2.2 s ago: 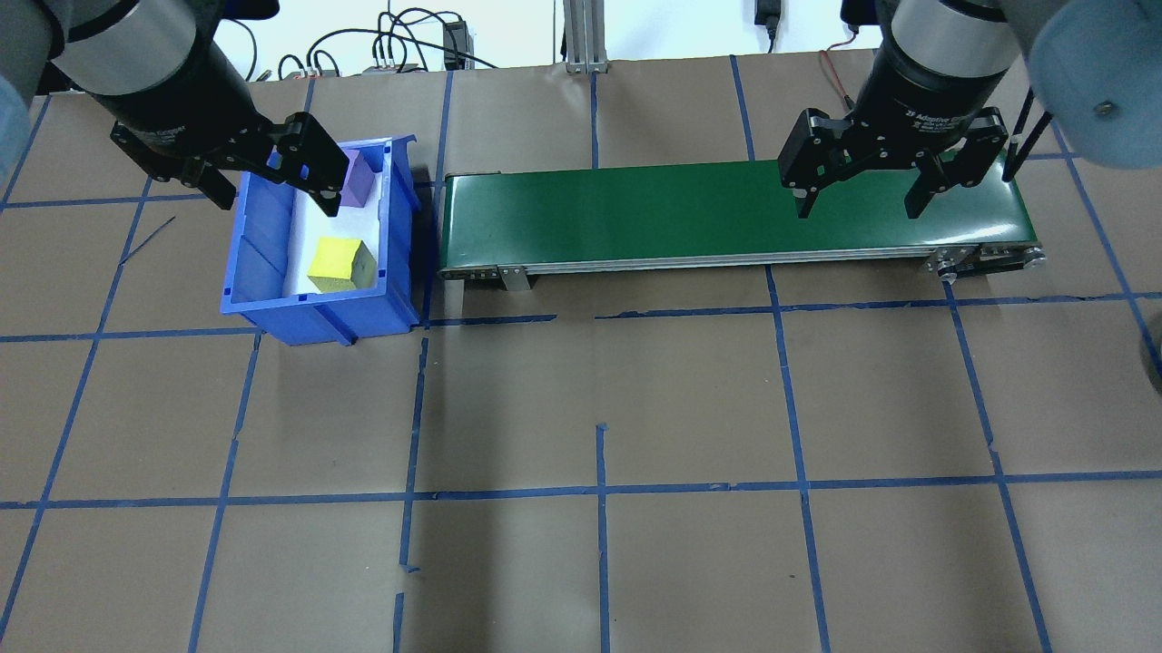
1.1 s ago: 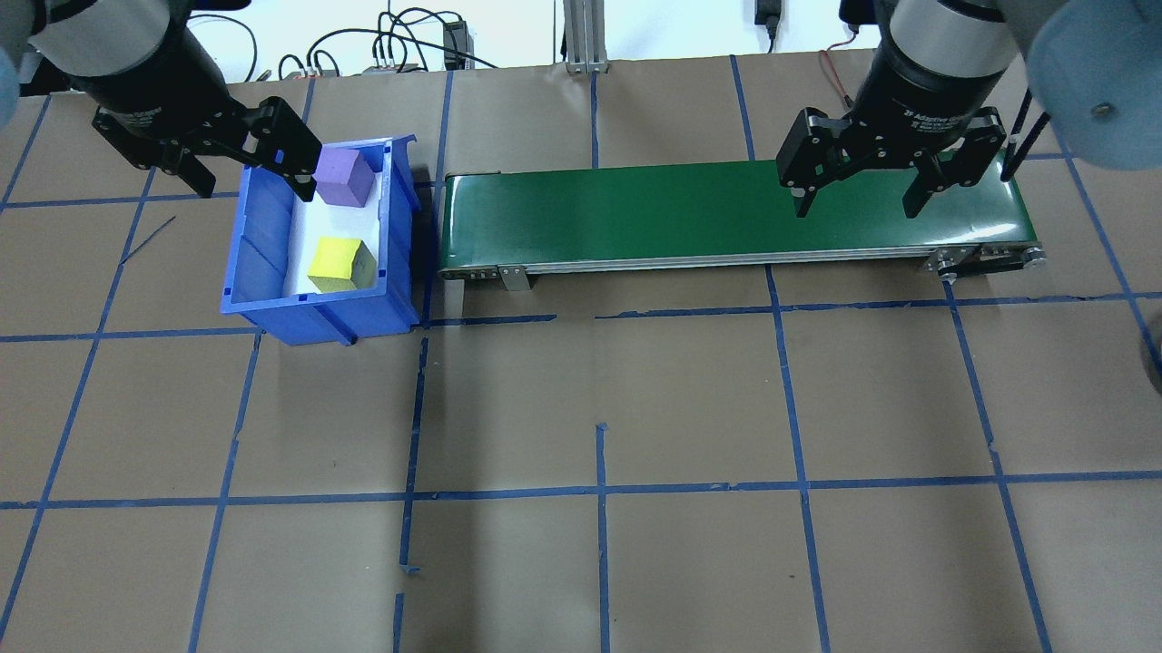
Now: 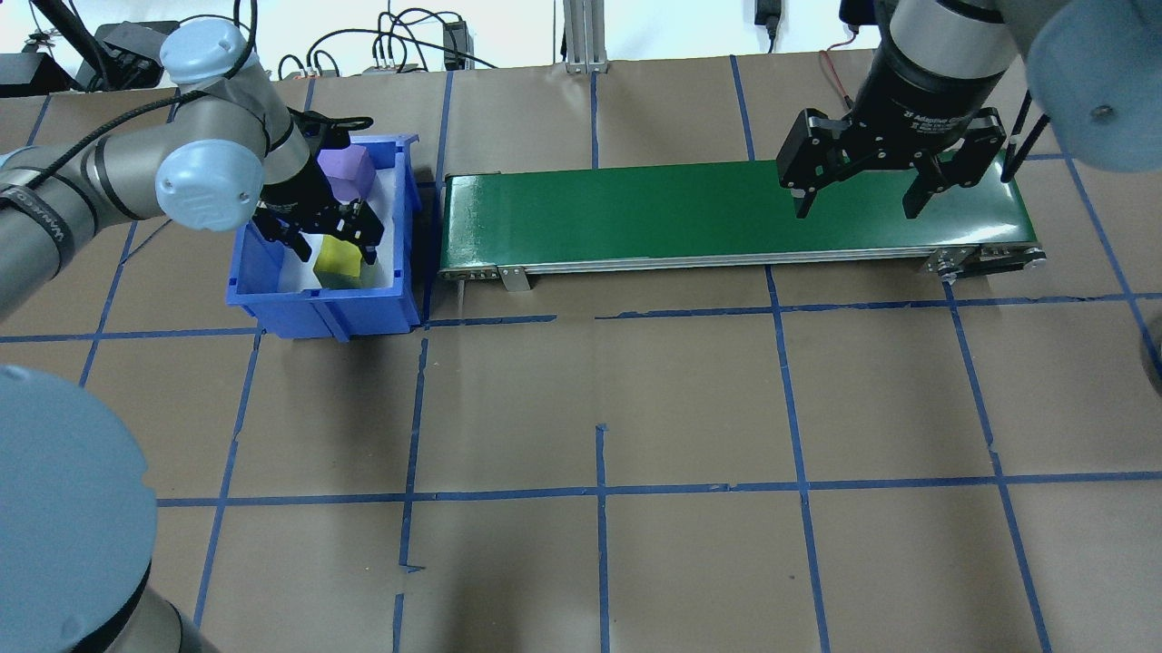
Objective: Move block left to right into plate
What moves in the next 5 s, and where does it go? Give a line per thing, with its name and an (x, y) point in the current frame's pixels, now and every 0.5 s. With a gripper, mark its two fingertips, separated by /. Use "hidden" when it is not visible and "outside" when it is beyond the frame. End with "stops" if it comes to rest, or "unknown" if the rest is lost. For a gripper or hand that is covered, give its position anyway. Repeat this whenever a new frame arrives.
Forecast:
yellow block: (341, 265) (339, 266) (333, 243) (351, 198) (468, 188) (506, 219) (529, 217) (552, 216) (576, 215) (602, 214) (627, 213)
left gripper: (303, 254)/(370, 259) (308, 255)/(372, 265) (302, 227)/(358, 239) (320, 179)/(376, 193) (438, 174)/(492, 185) (453, 192)/(515, 203) (371, 163)/(446, 171) (298, 154)/(372, 160) (303, 160)/(367, 168) (317, 170)/(369, 180) (296, 157)/(347, 172)
right gripper: (801, 216)/(910, 216) (801, 216)/(910, 216) (801, 216)/(910, 216) (801, 216)/(910, 216) (801, 216)/(910, 216) (803, 215)/(912, 215) (836, 205)/(945, 207) (917, 185)/(1023, 193) (991, 166)/(1083, 179) (993, 157)/(1071, 175) (961, 162)/(1028, 182)

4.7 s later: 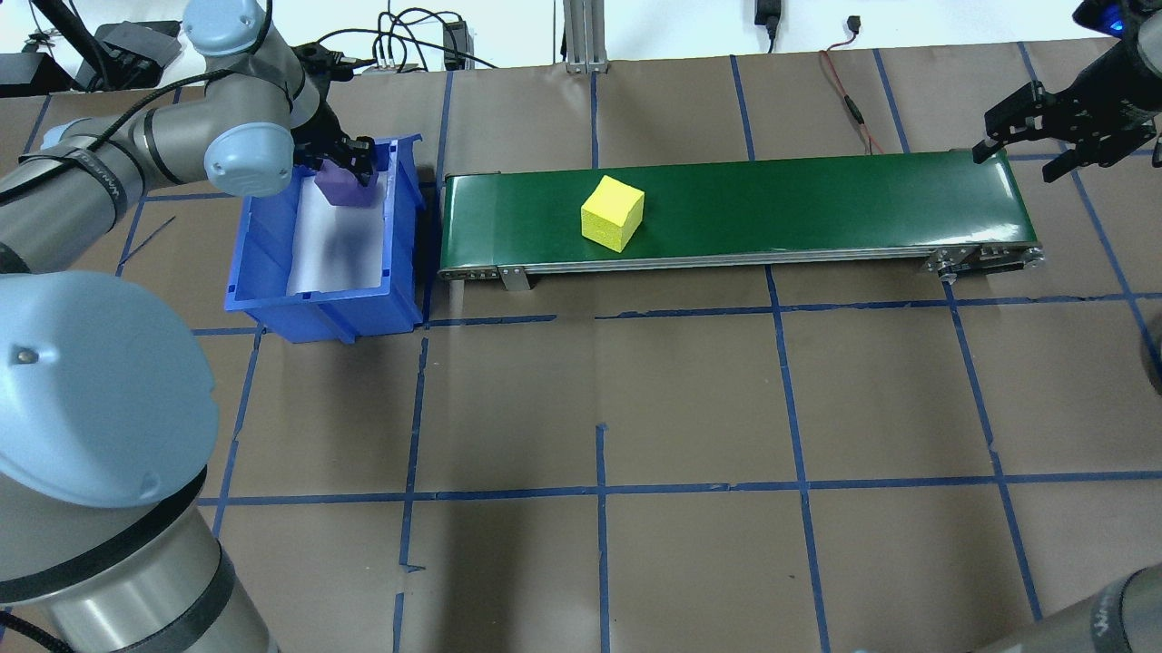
yellow block: (612, 214) (638, 212) (656, 212) (688, 210) (713, 209) (739, 207) (762, 205) (788, 205) (814, 204) (839, 202) (864, 201)
purple block: (347, 178) (312, 163) (345, 160) (485, 196) (508, 207) (533, 207) (557, 207) (581, 205) (606, 204) (632, 203) (655, 202)
left gripper: (318, 170)/(365, 181) (280, 148)/(334, 165) (308, 142)/(368, 164) (448, 178)/(507, 193) (452, 179)/(524, 188) (366, 171)/(457, 181) (278, 207)/(386, 218) (266, 227)/(376, 239) stops
right gripper: (975, 160)/(1046, 180) (950, 165)/(1015, 184) (940, 167)/(1002, 189) (937, 170)/(999, 191) (937, 170)/(999, 192) (937, 170)/(999, 192) (937, 169)/(999, 194) (937, 169)/(999, 197) stops

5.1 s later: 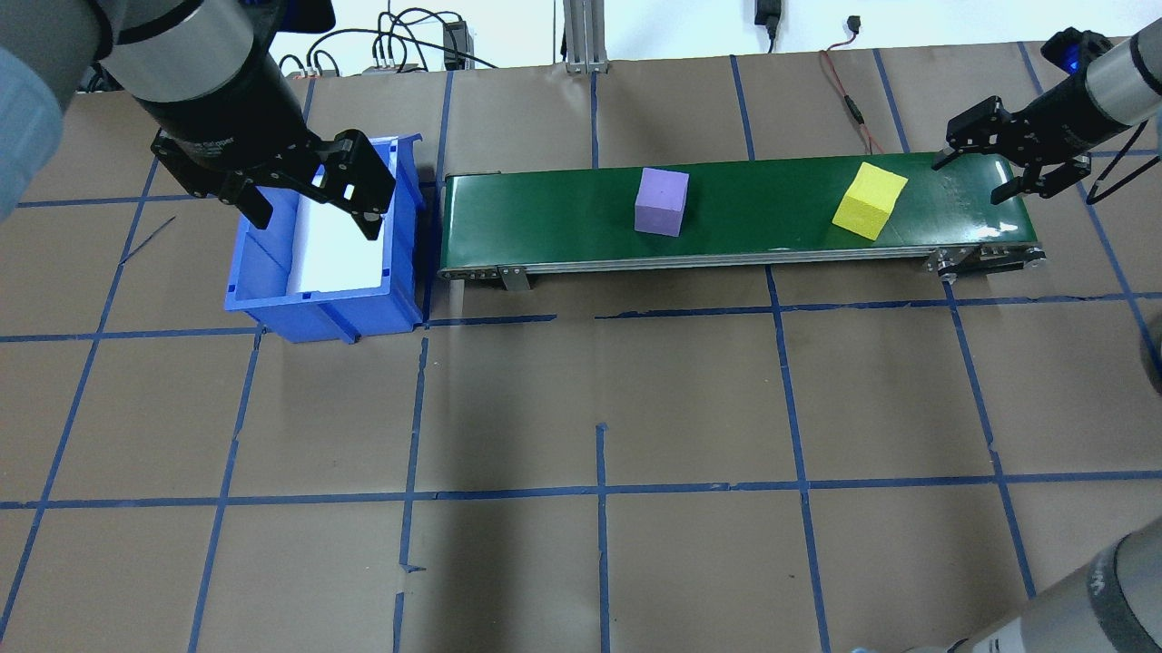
yellow block: (870, 201) (896, 200) (921, 199) (948, 197) (1002, 206) (1097, 231) hidden hidden hidden hidden hidden
purple block: (661, 201) (687, 200) (712, 199) (739, 198) (763, 197) (787, 195) (814, 194) (825, 192) (863, 191) (890, 190) (914, 189)
right gripper: (931, 169)/(991, 201) (931, 169)/(991, 201) (931, 168)/(991, 201) (935, 169)/(992, 201) (976, 184)/(1034, 205) (1070, 212)/(1132, 218) outside outside outside outside outside

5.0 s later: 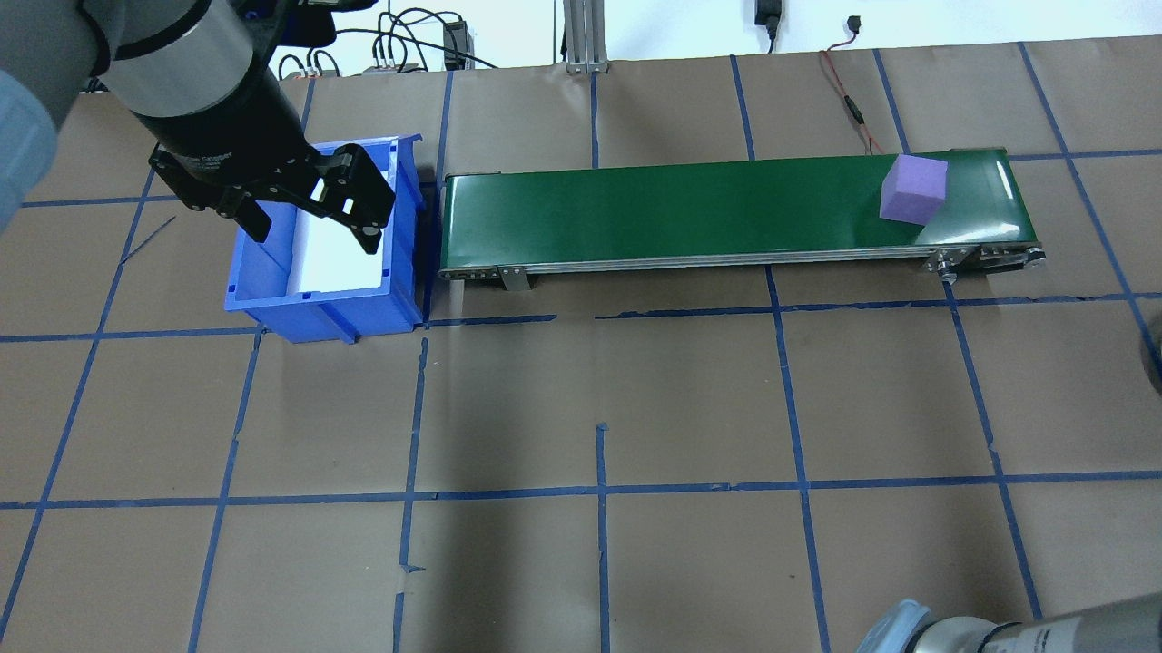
purple block: (913, 189) (931, 189) (962, 187) (980, 189) (1039, 197) (1137, 225) hidden hidden hidden hidden hidden
right gripper: outside (1104, 174)/(1160, 196) (978, 155)/(1041, 183) (946, 174)/(1013, 192) (1008, 195)/(1073, 195) (1108, 223)/(1160, 219) outside outside outside (997, 229)/(1106, 238) (879, 209)/(991, 212)

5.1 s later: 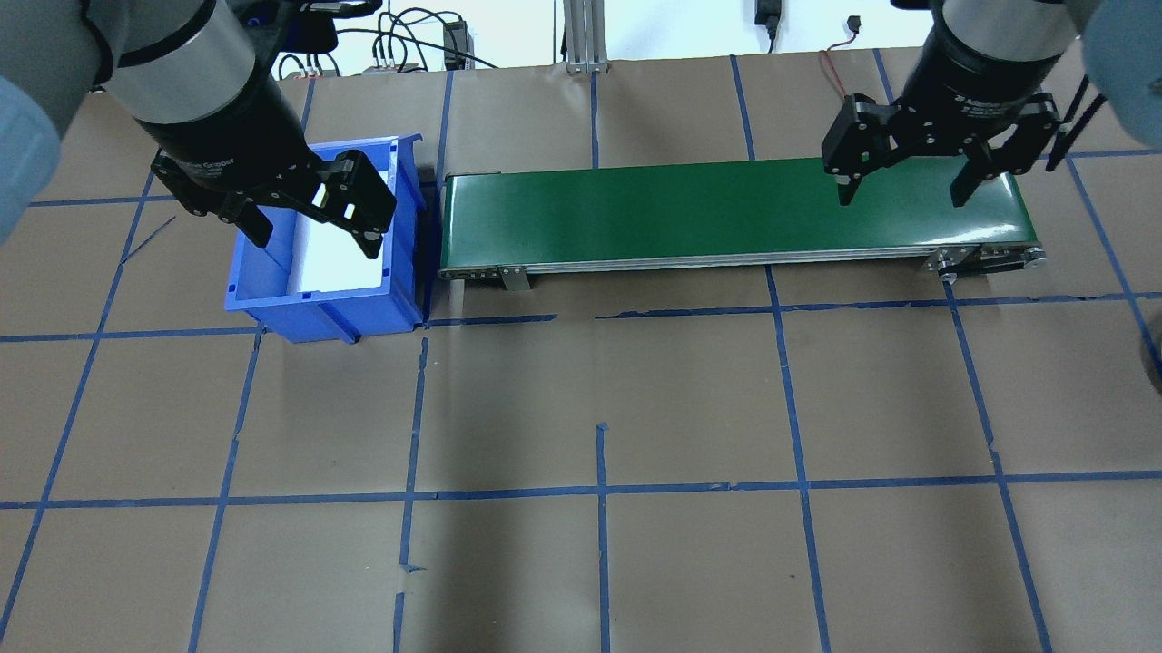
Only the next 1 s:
right gripper: (844, 203)/(957, 205) (819, 186)/(931, 190) (817, 181)/(930, 185)

